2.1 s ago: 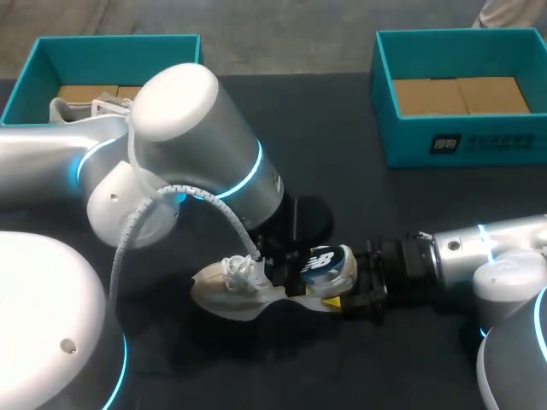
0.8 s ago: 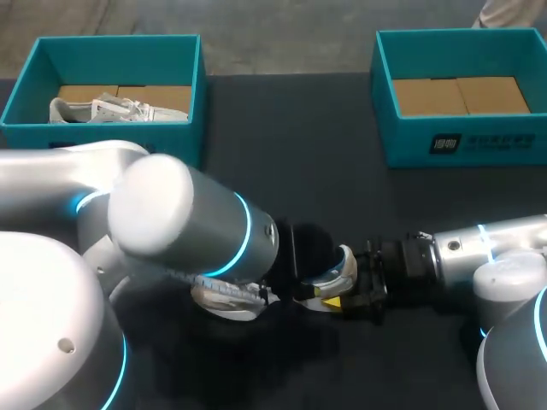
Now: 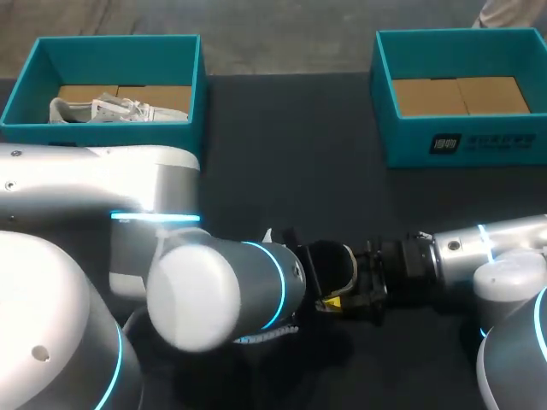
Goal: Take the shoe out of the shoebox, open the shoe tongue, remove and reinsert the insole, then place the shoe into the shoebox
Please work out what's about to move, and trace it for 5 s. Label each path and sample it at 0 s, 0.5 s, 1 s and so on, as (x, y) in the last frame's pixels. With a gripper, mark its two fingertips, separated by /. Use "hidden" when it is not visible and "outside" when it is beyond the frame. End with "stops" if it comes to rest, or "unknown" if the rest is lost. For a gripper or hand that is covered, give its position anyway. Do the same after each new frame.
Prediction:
blue and black insole: hidden hidden hidden hidden (286, 270) (291, 269) (295, 269) stops
robot's left gripper: (320, 261)/(326, 282) (317, 259)/(324, 276) (317, 266)/(319, 271) (323, 268)/(325, 271) (327, 255)/(328, 257) (334, 250)/(335, 253) (328, 251)/(337, 272) (317, 254)/(325, 274) (315, 257)/(321, 274) (321, 260)/(326, 276) (323, 256)/(328, 268)

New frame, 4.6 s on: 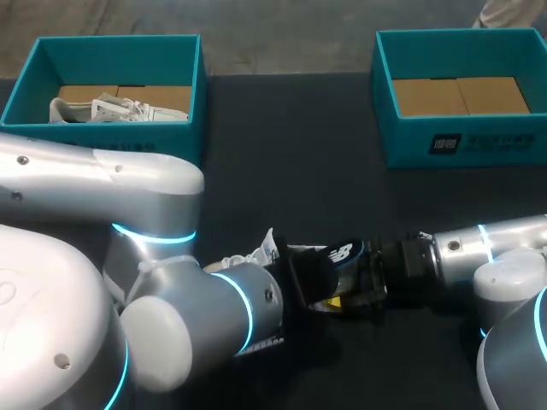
blue and black insole: (297, 269) (299, 267) (301, 266) (307, 263) (320, 260) (327, 253) (330, 237) (336, 221) (344, 201) (328, 179) (314, 163)
robot's left gripper: (321, 258)/(327, 274) (324, 256)/(328, 266) (330, 258)/(332, 261) (332, 249)/(334, 252) (348, 250)/(350, 253) (353, 244)/(354, 247) (351, 217)/(352, 219) (353, 205)/(355, 207) (374, 176)/(375, 179) (351, 160)/(351, 162) (345, 139)/(345, 141)

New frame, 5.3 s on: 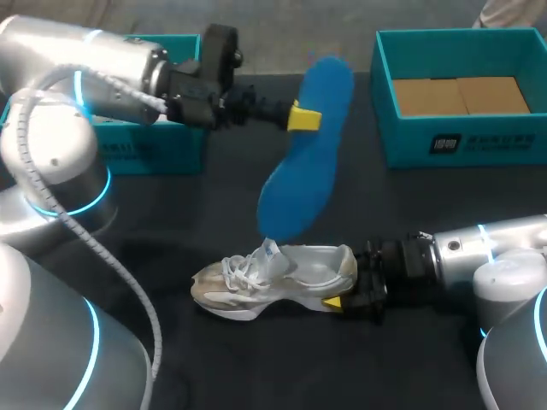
blue and black insole: (305, 154) (291, 143) (278, 130) (257, 129) (241, 134) stops
robot's left gripper: (318, 119)/(318, 120) (295, 95)/(295, 96) (283, 90)/(283, 91) (264, 91)/(264, 91) (249, 103)/(248, 103) (249, 99)/(248, 99) stops
robot's right gripper: (321, 300)/(319, 265) (321, 300)/(319, 265) (321, 300)/(319, 265) (321, 300)/(319, 265) (321, 300)/(319, 265) (321, 300)/(319, 265) (323, 302)/(321, 262) (338, 302)/(335, 262) (351, 289)/(347, 250) (350, 281)/(347, 241) (339, 274)/(337, 236)

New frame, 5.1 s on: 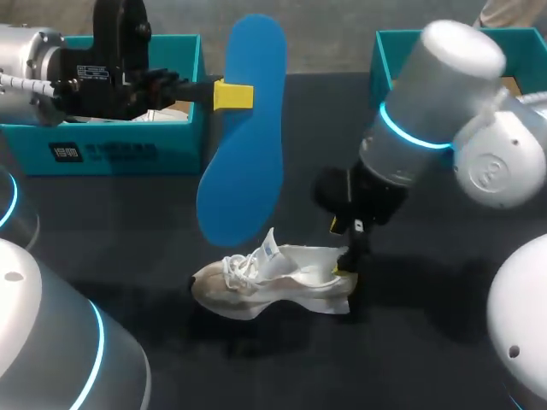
white and beige sneaker: (274, 282) (274, 282) (274, 282) (274, 282) (274, 282) (274, 282) (274, 282) (274, 282) (269, 275) (267, 261) (271, 254)
robot's right gripper: (337, 273)/(336, 235) (337, 279)/(338, 240) (334, 280)/(335, 241) (329, 265)/(328, 225) (318, 256)/(317, 218) (316, 268)/(316, 231) (318, 270)/(319, 240) (320, 261)/(320, 257) (316, 259)/(317, 257) (314, 254)/(315, 253) (317, 254)/(319, 253)

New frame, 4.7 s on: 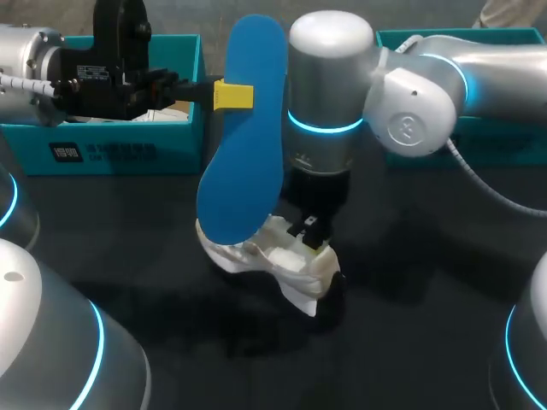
white and beige sneaker: (268, 255) (272, 251) (284, 247) (302, 253) (307, 266) (305, 275) stops
robot's right gripper: (316, 254)/(317, 252) (317, 254)/(319, 252) (324, 257)/(326, 256) (330, 278)/(333, 279) (324, 294)/(327, 294) (326, 306)/(328, 306) (327, 311)/(332, 312) (306, 296)/(345, 302) (315, 263)/(360, 272) (333, 240)/(371, 256) (360, 197)/(381, 224)

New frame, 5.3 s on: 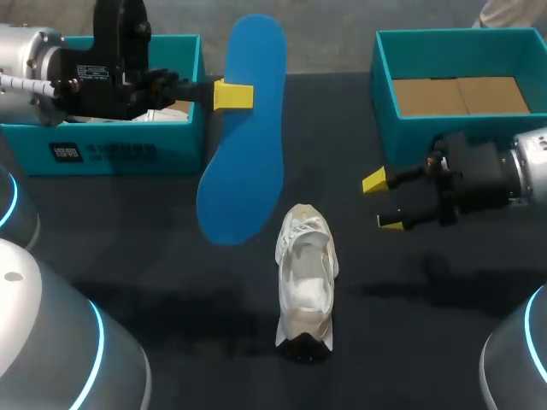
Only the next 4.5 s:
blue and black insole: (243, 135) (243, 135) (247, 120) (252, 111) (253, 120) (258, 135) (268, 146) (275, 152) (281, 161) (285, 162)
robot's left gripper: (252, 96)/(251, 97) (252, 96)/(251, 97) (243, 96)/(242, 97) (248, 90)/(247, 93) (250, 106)/(250, 110) (261, 138)/(260, 142) (273, 159)/(272, 162) (279, 161)/(278, 163) (283, 183)/(283, 184) (290, 184)/(289, 185)
robot's right gripper: (364, 190)/(378, 220) (355, 165)/(363, 199) stops

